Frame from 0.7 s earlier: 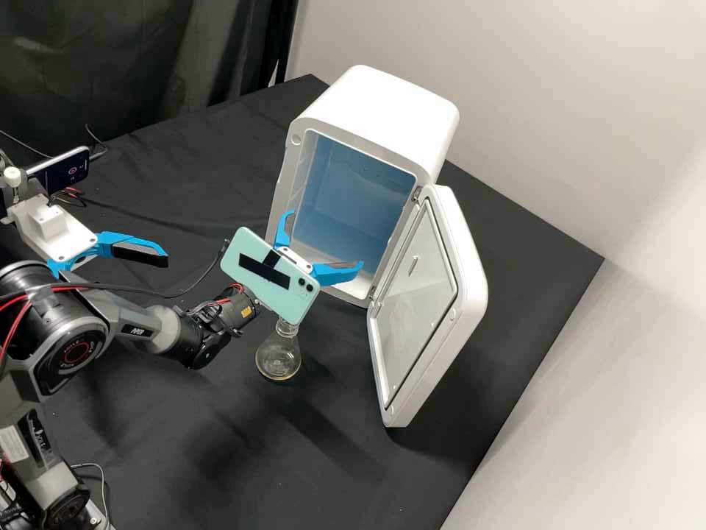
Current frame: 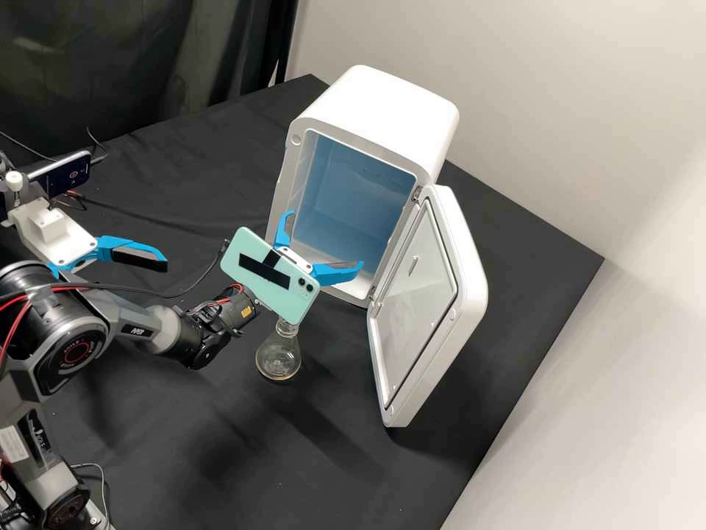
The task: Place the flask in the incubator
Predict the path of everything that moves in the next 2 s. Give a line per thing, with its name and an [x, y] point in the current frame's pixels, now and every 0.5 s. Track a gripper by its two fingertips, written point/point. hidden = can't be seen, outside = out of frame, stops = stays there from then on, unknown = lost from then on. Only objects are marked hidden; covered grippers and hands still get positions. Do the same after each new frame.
robot's left gripper: [65, 318]/[156, 262] [72, 341]/[157, 286] [101, 340]/[173, 286] [130, 328]/[188, 274] [147, 317]/[196, 264]

